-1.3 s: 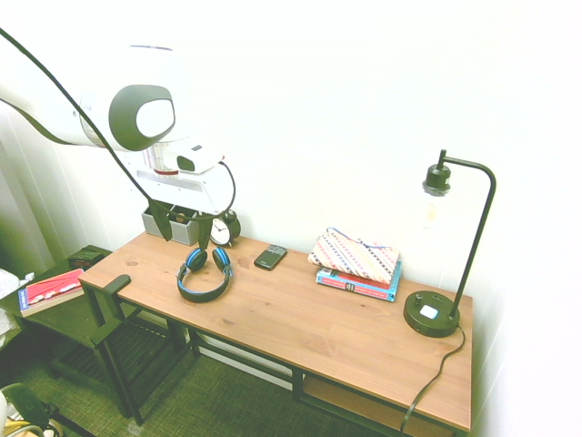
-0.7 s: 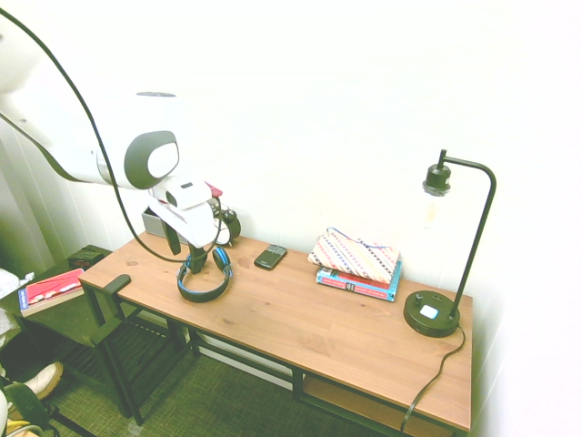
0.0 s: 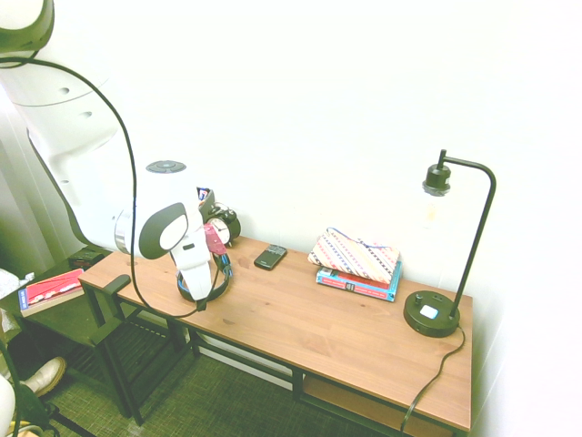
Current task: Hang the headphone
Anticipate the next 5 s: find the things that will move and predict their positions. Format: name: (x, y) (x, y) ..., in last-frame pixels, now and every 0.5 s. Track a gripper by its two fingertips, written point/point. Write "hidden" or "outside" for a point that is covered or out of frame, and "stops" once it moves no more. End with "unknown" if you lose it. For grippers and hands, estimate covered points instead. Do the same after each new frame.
black and blue headphones: (204, 275) (204, 275) (203, 275) (193, 268) (162, 245) (113, 273) (69, 308) (76, 327) (82, 330) (94, 337) (113, 343)
gripper: (203, 308)/(194, 285) (209, 301)/(201, 283) (209, 299)/(205, 291) (205, 293)/(205, 293) (175, 255)/(175, 255) (105, 259)/(105, 259) (105, 309)/(105, 309) (111, 332)/(111, 332) (115, 329)/(115, 329) (116, 331)/(113, 331) (115, 311)/(100, 311)

